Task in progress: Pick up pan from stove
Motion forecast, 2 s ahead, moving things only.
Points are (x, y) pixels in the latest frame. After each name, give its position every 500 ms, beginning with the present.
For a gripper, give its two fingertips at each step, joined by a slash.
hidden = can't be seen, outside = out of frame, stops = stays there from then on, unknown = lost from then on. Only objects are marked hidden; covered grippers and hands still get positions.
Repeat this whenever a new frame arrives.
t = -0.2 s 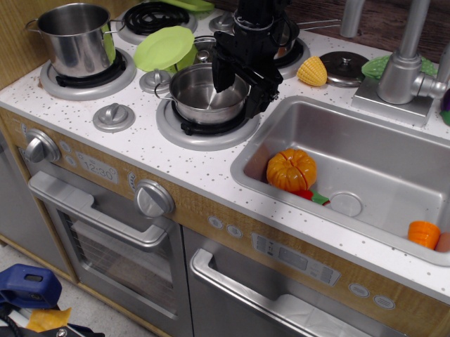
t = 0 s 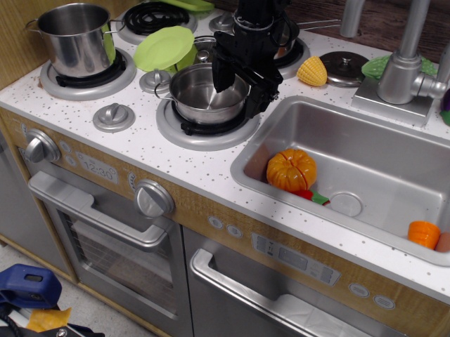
shallow steel pan: (210, 95) (210, 95) (211, 94) (208, 85) (205, 77)
black gripper: (220, 91)/(251, 117) (221, 103)/(247, 127) (225, 114)/(239, 130) (224, 108)/(230, 116) (221, 98)/(226, 106)

